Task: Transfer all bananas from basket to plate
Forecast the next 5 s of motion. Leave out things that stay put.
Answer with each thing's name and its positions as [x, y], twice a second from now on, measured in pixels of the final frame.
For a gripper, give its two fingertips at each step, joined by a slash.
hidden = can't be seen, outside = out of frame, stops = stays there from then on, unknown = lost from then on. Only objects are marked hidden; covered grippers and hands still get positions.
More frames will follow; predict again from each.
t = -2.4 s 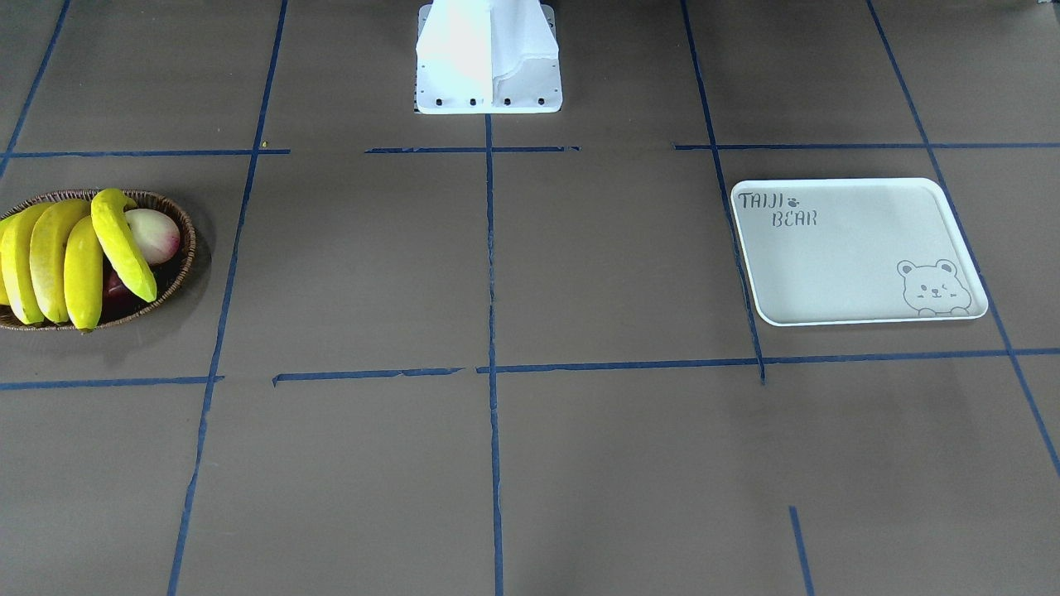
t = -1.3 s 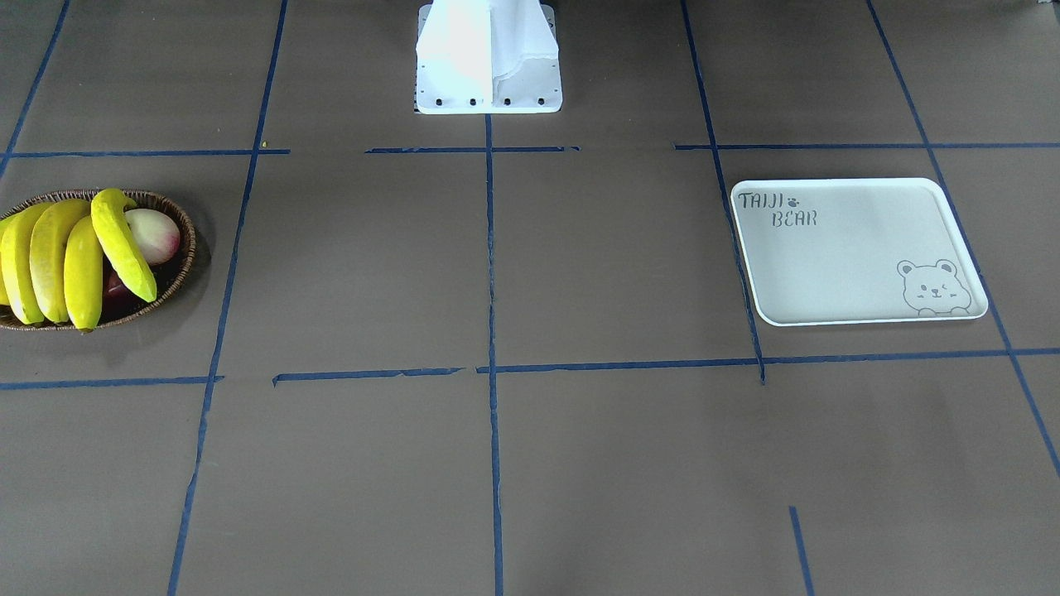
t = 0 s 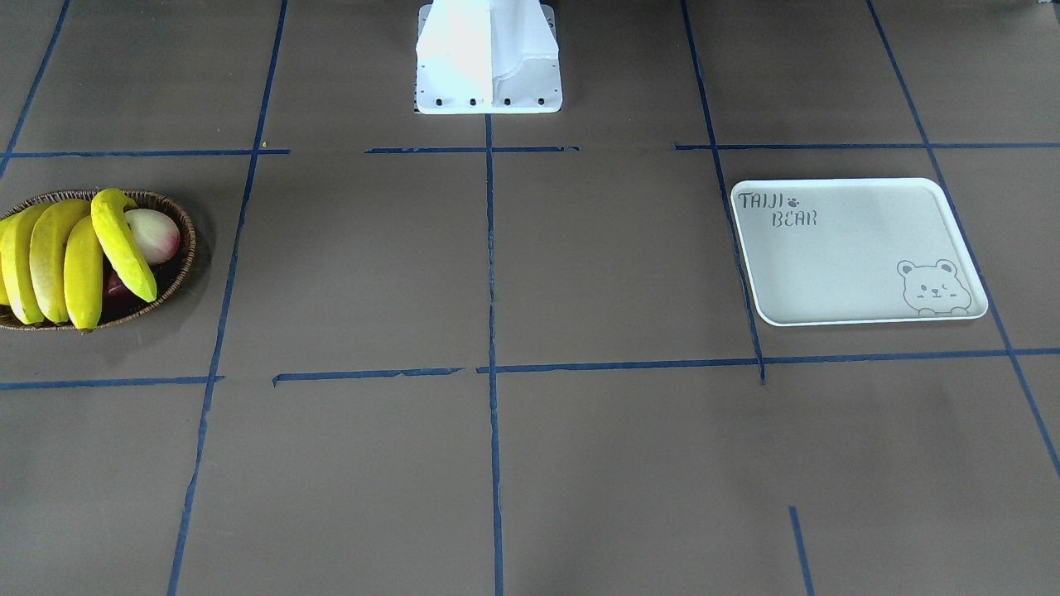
slender yellow banana: [121, 243] [121, 243] [121, 243] [121, 243] [121, 243] [122, 244] [124, 246] [186, 243] [258, 239] [329, 229] [395, 204]
robot's left gripper: outside outside outside outside outside outside outside outside outside/[1011, 265] [881, 286]/[840, 285] [731, 264]/[699, 261]
robot's right gripper: outside [47, 191]/outside [111, 192]/[50, 212] [130, 198]/[80, 215] [134, 201]/[88, 216] [134, 204]/[90, 218] [125, 208]/[103, 215] [123, 190]/[100, 199] [216, 197]/[195, 204] [359, 184]/[340, 191] [456, 145]/[438, 154]

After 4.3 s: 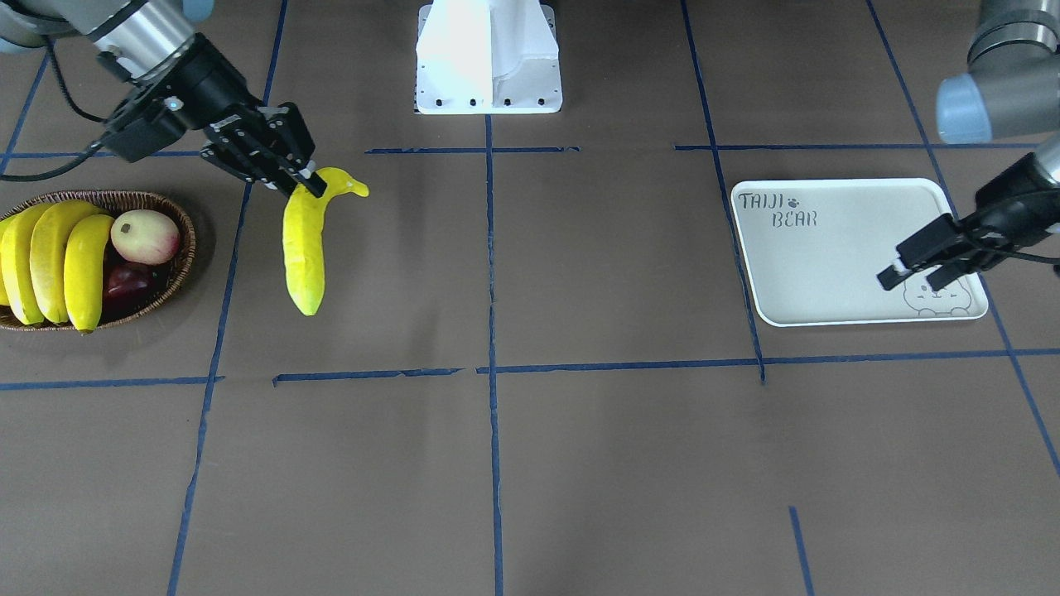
slender yellow banana: [306, 237] [373, 212] [439, 188] [475, 176] [477, 177] [480, 178] [495, 196] [561, 221] [733, 247] [844, 251] [915, 242]
robot's left gripper: [940, 286]/[895, 284] [790, 272]/[757, 269] [610, 239]/[576, 234] [525, 208]/[485, 199] [491, 192]/[450, 182] [473, 194]/[453, 189] [474, 199]/[460, 196] [538, 259]/[523, 259] [729, 287]/[714, 288] [879, 259]/[861, 260] [912, 259]/[894, 261]
robot's right gripper: [314, 194]/[296, 200] [431, 156]/[412, 165] [481, 135]/[463, 145] [485, 135]/[466, 146] [485, 135]/[467, 145] [485, 134]/[466, 144] [488, 119]/[451, 141] [478, 101]/[426, 132] [414, 122]/[354, 141] [322, 151]/[258, 167] [307, 160]/[243, 174]

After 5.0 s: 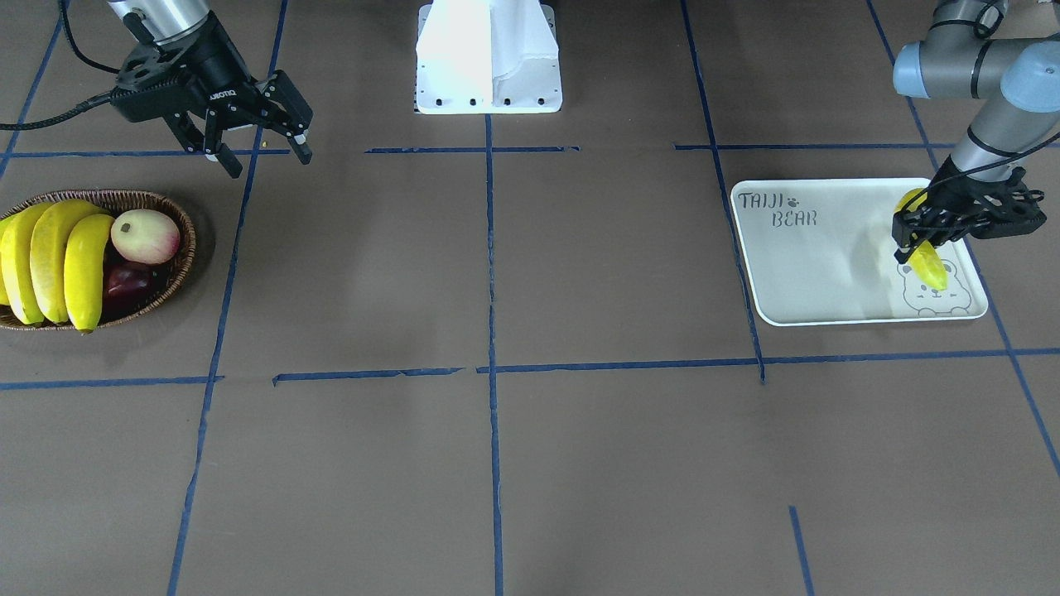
robot's left gripper: [913, 259]/[895, 261] [931, 261]/[888, 265] [906, 263]/[860, 263] [862, 276]/[823, 278] [850, 280]/[811, 283] stops
robot's right gripper: [307, 161]/[242, 174] [302, 165]/[237, 178] [232, 172]/[165, 184] [121, 164]/[48, 176] [81, 176]/[15, 187] [69, 196]/[25, 202] [71, 206]/[30, 211] [73, 213]/[33, 218] [74, 216]/[34, 221] [73, 218]/[33, 223] [69, 221]/[43, 224]

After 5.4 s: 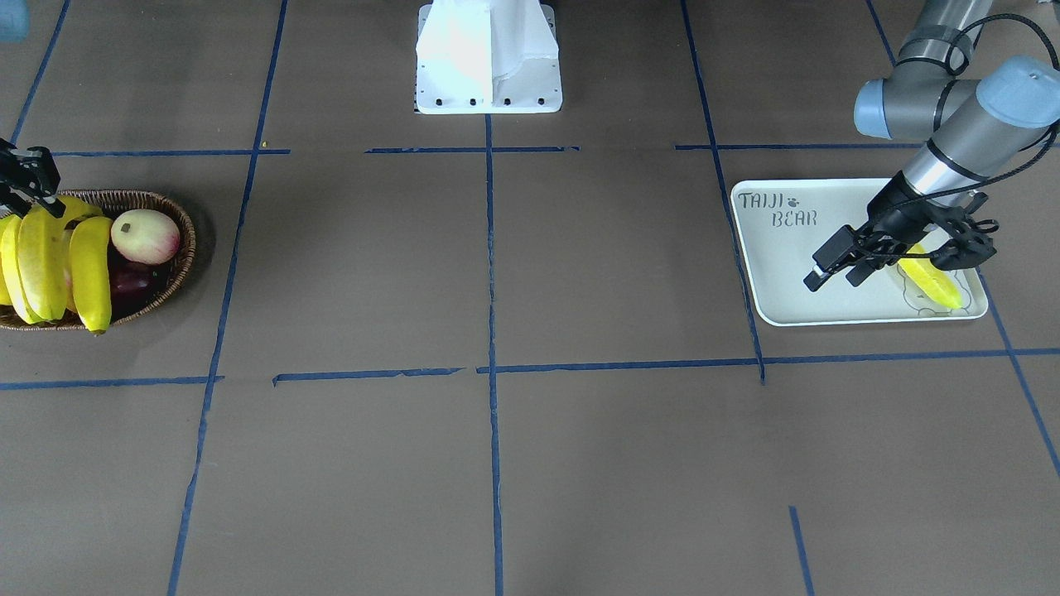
large yellow banana: [45, 255] [45, 251] [137, 244] [286, 231] [411, 205] [439, 200] [443, 199] [448, 199] [491, 229] [623, 254] [716, 269]
robot's left gripper: [846, 284]/[808, 288] [835, 285]/[796, 288] [761, 290]/[727, 293] [615, 255]/[580, 257] [532, 233]/[494, 232] [481, 221]/[439, 216] [455, 209]/[414, 202] [440, 217]/[424, 215] [472, 245]/[457, 244] [672, 293]/[657, 296] [846, 274]/[830, 277]
robot's right gripper: [48, 208]/[22, 212] [13, 182]/outside [167, 211]/[144, 220] [326, 177]/[304, 188] [436, 154]/[414, 167] [456, 148]/[435, 161] [458, 145]/[437, 158] [461, 135]/[430, 154] [463, 108]/[410, 145] [426, 119]/[372, 152] [354, 157]/[291, 178]

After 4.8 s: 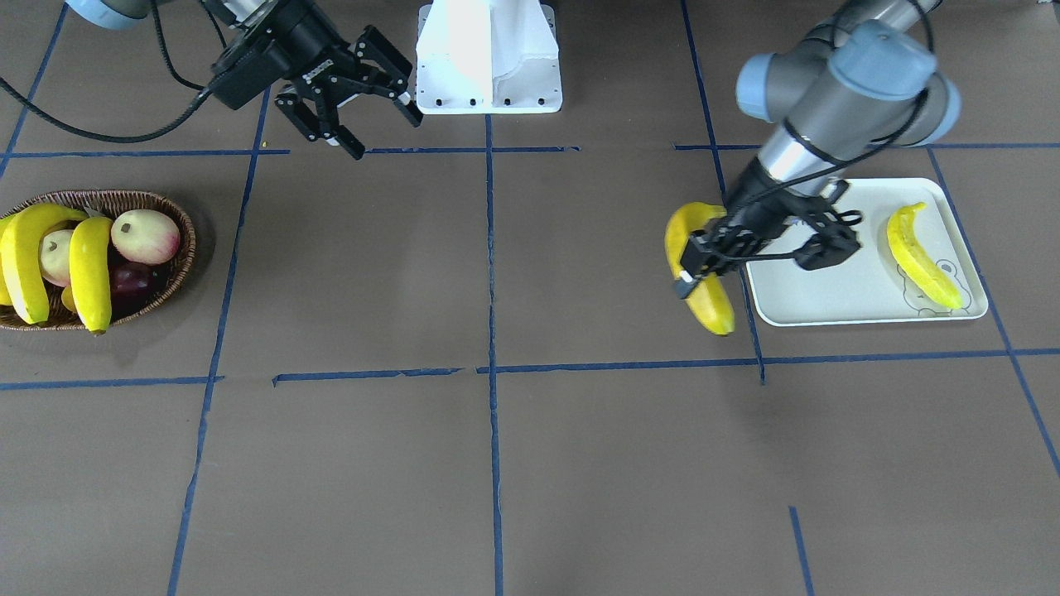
large yellow banana: [696, 267] [737, 271] [779, 275] [820, 279] stops
robot's left gripper: [784, 280]/[769, 283] [873, 276]/[857, 280] [914, 281]/[877, 292] [908, 270]/[861, 279] [866, 252]/[822, 257] [838, 259]/[795, 265] [830, 262]/[787, 269] stops
robot's right gripper: [380, 144]/[321, 169] [336, 166]/[272, 184] [291, 172]/[225, 189] [204, 180]/[134, 197] [91, 174]/[16, 193] [40, 194]/outside [42, 206]/outside [51, 211]/outside [50, 217]/outside [38, 223]/[12, 227] outside

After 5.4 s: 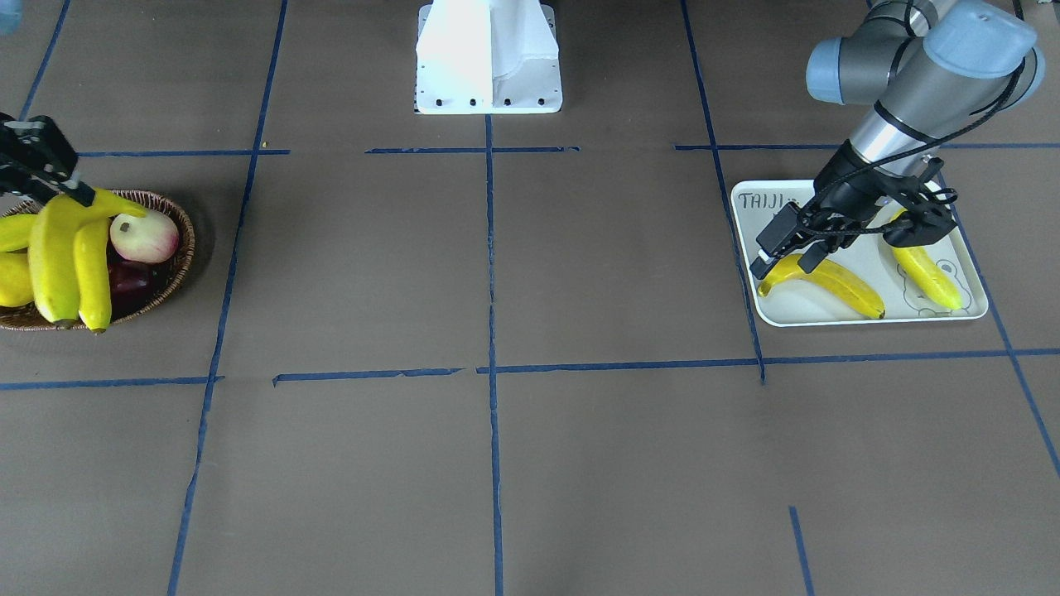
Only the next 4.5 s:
curved yellow banana: [58, 248] [213, 225] [369, 202] [451, 190] [455, 188] [458, 187] [458, 186] [541, 193] [684, 205] [820, 217]
robot's left gripper: [803, 270]/[760, 275] [695, 252]/[653, 254] [599, 220]/[558, 213] [515, 212]/[472, 201] [480, 209]/[435, 198] [462, 212]/[435, 207] [461, 217]/[445, 214] [576, 255]/[561, 256] [762, 254]/[746, 257] [853, 248]/[836, 253]
robot's right gripper: [74, 200]/[49, 207] [311, 193]/[287, 201] [444, 159]/[421, 168] [464, 146]/[441, 156] [466, 143]/[443, 153] [467, 141]/[444, 152] [475, 121]/[429, 143] [424, 102]/[363, 131] [286, 142]/[223, 162] [192, 173]/[126, 184]

